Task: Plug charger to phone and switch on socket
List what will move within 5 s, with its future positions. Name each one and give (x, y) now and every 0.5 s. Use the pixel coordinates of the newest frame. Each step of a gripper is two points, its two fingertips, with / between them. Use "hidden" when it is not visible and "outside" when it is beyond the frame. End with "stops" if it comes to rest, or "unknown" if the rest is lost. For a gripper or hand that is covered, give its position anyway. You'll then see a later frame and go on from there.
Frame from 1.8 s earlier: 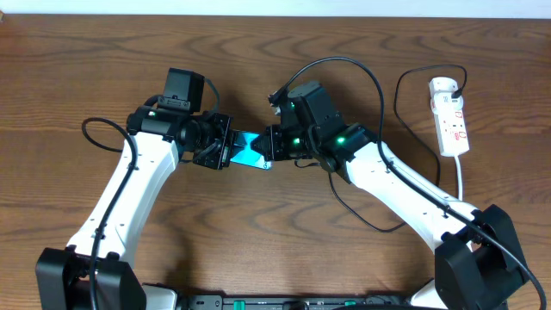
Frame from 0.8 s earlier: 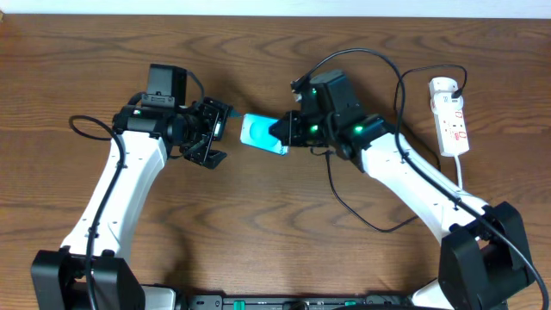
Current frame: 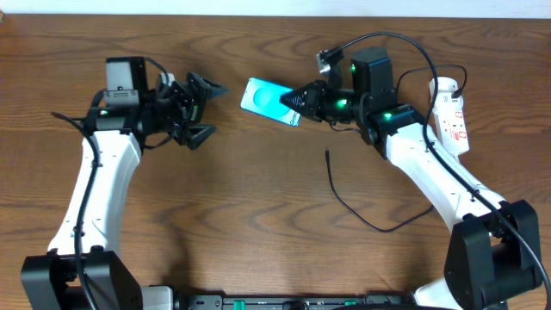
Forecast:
blue Galaxy smartphone: (272, 102) (263, 85) (256, 74) (250, 66) (246, 61) (244, 59) (244, 57) (245, 56) (245, 53) stops
robot's left gripper: (217, 124)/(228, 88) (223, 106)/(232, 72) (226, 70)/(228, 39) (236, 59)/(240, 26) (228, 48)/(231, 12) (230, 43)/(229, 13) (234, 35)/(233, 19) (238, 38)/(238, 23) (240, 35)/(240, 28) (240, 31)/(241, 25) (240, 31)/(241, 25)
robot's right gripper: (282, 99)/(282, 99) (274, 78)/(274, 78) (273, 67)/(273, 67) (261, 61)/(261, 61) (257, 62)/(257, 62) (254, 62)/(254, 62) (255, 60)/(255, 60) (257, 58)/(257, 58) stops

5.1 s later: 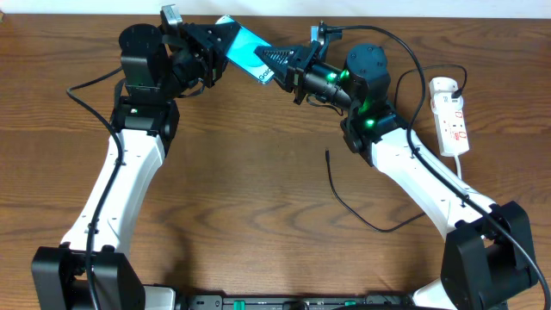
robot's right gripper: (258, 54)/(258, 54) (259, 54)/(259, 54) (258, 54)/(258, 54) (259, 54)/(259, 54) (259, 54)/(259, 54) (259, 56)/(259, 56) (259, 57)/(259, 57) (259, 57)/(260, 60) (259, 56)/(260, 63) (258, 54)/(260, 66) (257, 51)/(260, 70)

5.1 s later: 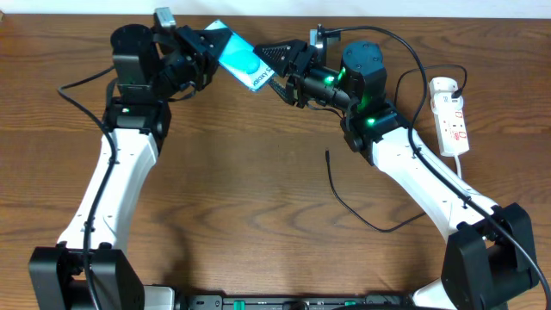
blue Galaxy smartphone: (239, 56) (214, 67) (200, 88) (205, 104) (212, 116) (222, 120) (225, 120) (229, 121) stops
robot's left gripper: (228, 35)/(229, 33) (198, 39)/(199, 37) (191, 81)/(191, 79) (197, 103)/(197, 101) (206, 95)/(206, 94) (220, 102)/(220, 101) (227, 104)/(228, 103) stops
robot's right gripper: (256, 52)/(260, 71) (270, 70)/(279, 90) (300, 103)/(316, 118) (330, 131)/(358, 140) (338, 136)/(368, 141) (321, 145)/(352, 146) (316, 164)/(340, 162) (315, 155)/(337, 156) (318, 155)/(340, 157) (319, 155)/(341, 156) (319, 159)/(341, 161)

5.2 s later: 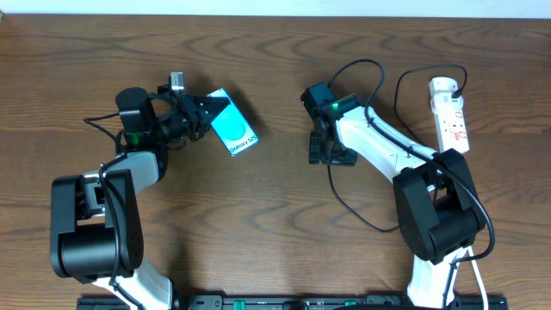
robot's right gripper: (319, 159)/(340, 161) (316, 163)/(336, 164) (318, 163)/(334, 164) (320, 161)/(332, 162) (321, 161)/(330, 161) (322, 159)/(330, 160) (323, 159)/(330, 160) (323, 159)/(329, 160) stops

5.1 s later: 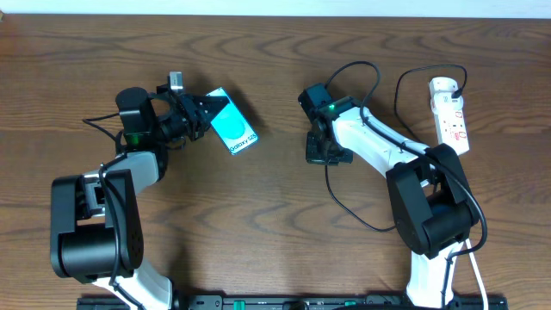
blue Galaxy smartphone: (231, 121) (231, 121) (231, 121) (231, 121) (231, 121) (221, 102) (216, 102) (211, 100) (210, 97) stops
black charger cable: (405, 152) (405, 152) (397, 145) (387, 142) (377, 140) (367, 138) (362, 139) (358, 139) (355, 139) stops
robot's left gripper: (226, 103)/(227, 102) (226, 103)/(227, 102) (226, 103)/(227, 102) (226, 103)/(227, 102) (226, 102)/(226, 102) (220, 81)/(220, 80) (221, 82)/(221, 82) (208, 79)/(207, 78) (205, 75)/(205, 75) stops
robot's right gripper: (325, 160)/(325, 160) (326, 160)/(326, 160) (314, 140)/(314, 140) (297, 120)/(297, 120) (288, 143)/(288, 143) (277, 139)/(277, 139) (267, 137)/(267, 137) (253, 148)/(253, 148) (250, 148)/(250, 148) (241, 148)/(241, 148) (240, 146)/(240, 146)

